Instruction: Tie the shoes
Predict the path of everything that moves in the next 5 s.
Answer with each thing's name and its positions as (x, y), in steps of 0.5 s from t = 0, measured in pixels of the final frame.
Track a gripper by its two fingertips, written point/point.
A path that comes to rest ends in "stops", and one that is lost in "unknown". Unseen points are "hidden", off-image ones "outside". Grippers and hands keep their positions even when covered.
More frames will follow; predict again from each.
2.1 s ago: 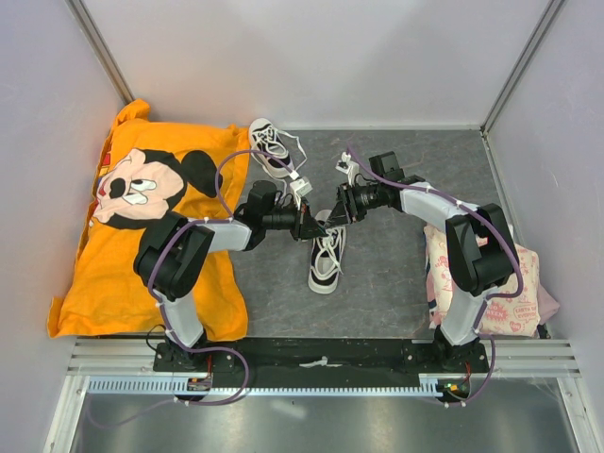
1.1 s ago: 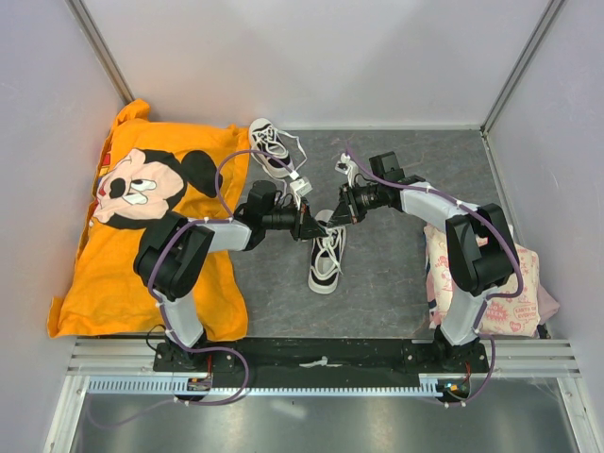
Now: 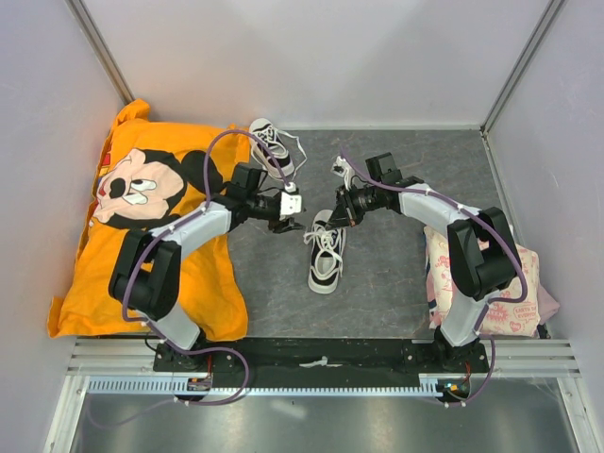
robot's left gripper: (306, 212)/(306, 228) (307, 222)/(304, 237) (312, 225)/(312, 235) (315, 236)/(316, 243) (314, 244)/(314, 244) (307, 248)/(307, 248) (300, 246)/(300, 246) (298, 241)/(298, 241) (296, 243)/(296, 243) (289, 244)/(289, 244) (297, 235)/(298, 240)
robot's right gripper: (326, 227)/(326, 227) (327, 227)/(327, 227) (327, 227)/(327, 227) (327, 227)/(327, 227) (330, 228)/(330, 228) (345, 233)/(345, 233) (354, 233)/(354, 233) (360, 236)/(360, 236) (364, 238)/(364, 238) (375, 241)/(375, 241) (362, 241)/(370, 231)

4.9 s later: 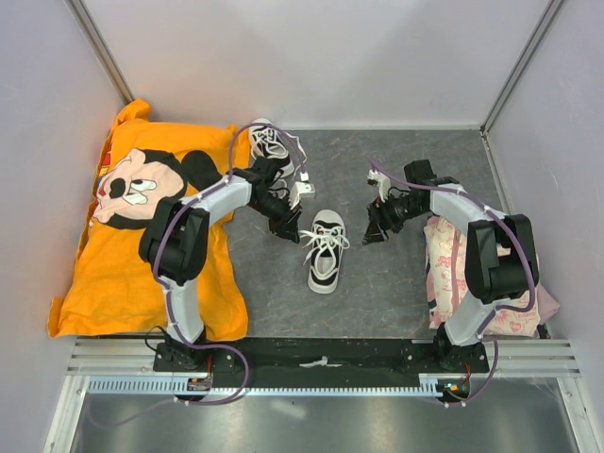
robot's left gripper: (298, 237)/(299, 241) (288, 233)/(289, 240) (309, 239)/(309, 246) (315, 241)/(315, 241) (303, 237)/(303, 237) (296, 240)/(296, 240) (290, 237)/(291, 243) (294, 226)/(293, 238) (298, 222)/(296, 234) (311, 230)/(307, 242) (311, 232)/(307, 243)
robot's right gripper: (363, 242)/(372, 231) (350, 236)/(357, 231) (345, 236)/(352, 233) (344, 237)/(351, 234) (343, 237)/(350, 234) (341, 237)/(350, 233) (337, 238)/(344, 232) (340, 239)/(345, 226) (336, 247)/(336, 238) (338, 242)/(338, 242) (338, 240)/(338, 240)

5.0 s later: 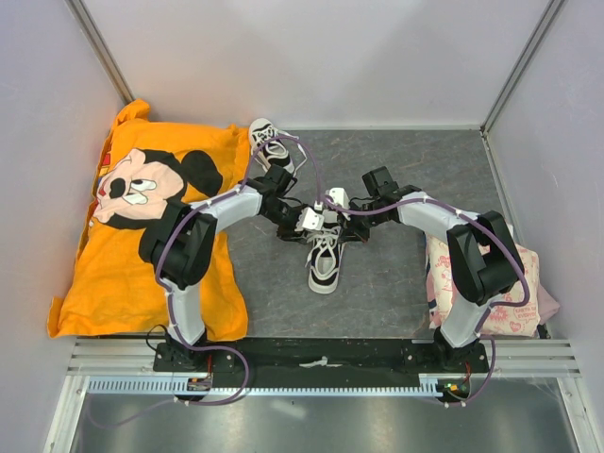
robot's left gripper: (310, 232)/(306, 243) (310, 230)/(308, 236) (312, 236)/(312, 236) (302, 234)/(302, 234) (301, 235)/(301, 235) (302, 234)/(301, 235) (294, 236)/(292, 245) (311, 273)/(310, 281) (310, 246)/(311, 271) (266, 173)/(287, 185) (245, 237)/(268, 246)
robot's right gripper: (338, 240)/(338, 240) (338, 240)/(338, 240) (339, 239)/(339, 239) (345, 243)/(345, 243) (350, 243)/(350, 243) (351, 243)/(351, 243) (354, 239)/(362, 216) (364, 235)/(378, 219) (367, 227)/(386, 210) (374, 209)/(399, 200) (381, 236)/(407, 227)

